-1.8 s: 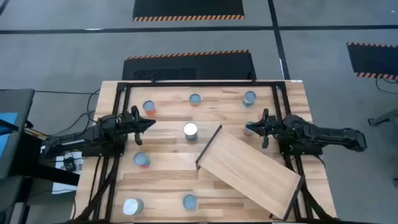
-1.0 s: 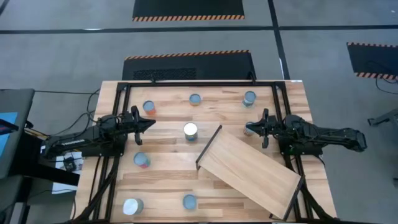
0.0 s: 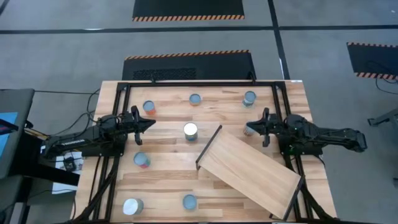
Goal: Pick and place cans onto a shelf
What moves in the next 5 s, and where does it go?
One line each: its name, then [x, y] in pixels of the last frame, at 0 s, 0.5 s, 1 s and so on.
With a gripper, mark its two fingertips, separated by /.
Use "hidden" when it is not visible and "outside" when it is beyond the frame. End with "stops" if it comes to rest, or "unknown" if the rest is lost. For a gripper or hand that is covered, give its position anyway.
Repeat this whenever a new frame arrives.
robot's right gripper: [247, 124]/[247, 123] [254, 99]/[254, 99] [246, 96]/[247, 95] [244, 95]/[248, 93] [246, 93]/[251, 90] [244, 92]/[248, 90] [242, 95]/[247, 93] [243, 95]/[249, 93] [243, 95]/[249, 93] [251, 90]/[254, 88] [248, 84]/[253, 81]

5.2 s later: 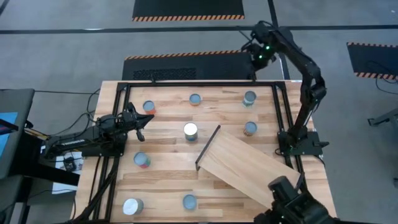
robot's right gripper: [249, 74]/[253, 72] [247, 92]/[250, 91] [242, 95]/[247, 94] [242, 98]/[247, 97] [242, 99]/[248, 97] [241, 98]/[248, 96] [244, 96]/[251, 94] [243, 99]/[249, 98] [242, 97]/[249, 96] [247, 99]/[254, 97] [247, 103]/[252, 101]

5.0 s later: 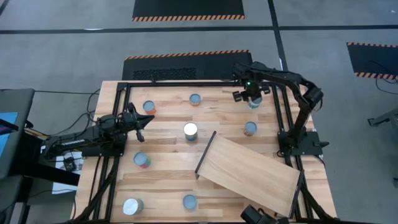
teal and white can: [254, 101] [252, 100] [247, 96] hidden hidden [239, 133] hidden hidden hidden hidden hidden
robot's right gripper: [247, 103]/[252, 101] [247, 99]/[247, 99] [243, 96]/[244, 96] [236, 92]/[236, 92] [241, 114]/[241, 113] [250, 144]/[250, 143] [264, 159]/[264, 159] [278, 175]/[278, 175] [282, 177]/[282, 177] stops

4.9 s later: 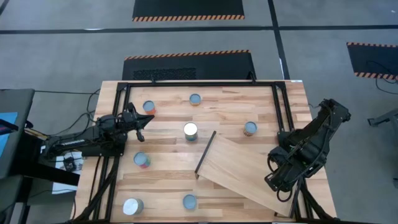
robot's right gripper: [281, 179]/[284, 177] [279, 180]/[286, 175] [281, 182]/[289, 177] [280, 182]/[288, 177] [275, 178]/[280, 174] [252, 148]/[253, 147] [220, 134]/[220, 133] [210, 126]/[210, 126] [213, 116]/[213, 115] [212, 114]/[212, 114] [223, 112]/[223, 112]

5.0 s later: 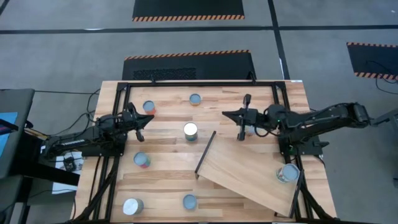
robot's left gripper: [154, 116]/[154, 116] [154, 116]/[154, 116] [157, 115]/[157, 115] [162, 114]/[162, 114] [152, 112]/[152, 112] [149, 111]/[150, 112] [146, 109]/[147, 110] [146, 110]/[146, 112] [145, 106]/[148, 111] [148, 106]/[150, 111] [150, 107]/[151, 109]
robot's right gripper: [223, 112]/[223, 112] [227, 114]/[227, 114] [233, 117]/[233, 117] stops

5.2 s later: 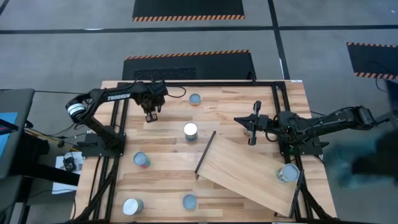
red can: hidden [159, 94] [201, 114] [225, 138] [228, 144] [228, 144] [229, 143] [224, 141] [222, 139] [225, 141] [230, 143]
robot's left gripper: [150, 109]/[150, 109] [157, 96]/[157, 97] [196, 119]/[196, 119] [222, 145]/[222, 145] [222, 148]/[222, 148] [222, 149]/[221, 150] [223, 146]/[222, 150] [222, 146]/[221, 150] [212, 142]/[212, 142] [189, 135]/[189, 135] [177, 130]/[177, 130]
robot's right gripper: [234, 119]/[234, 118] [237, 115]/[237, 115] [252, 113]/[252, 113] [255, 113]/[255, 113] [255, 113]/[255, 113] [254, 114]/[255, 113] [254, 114]/[254, 114] [254, 114]/[254, 114] [254, 114]/[254, 114] [248, 115]/[248, 115] [235, 130]/[237, 125]

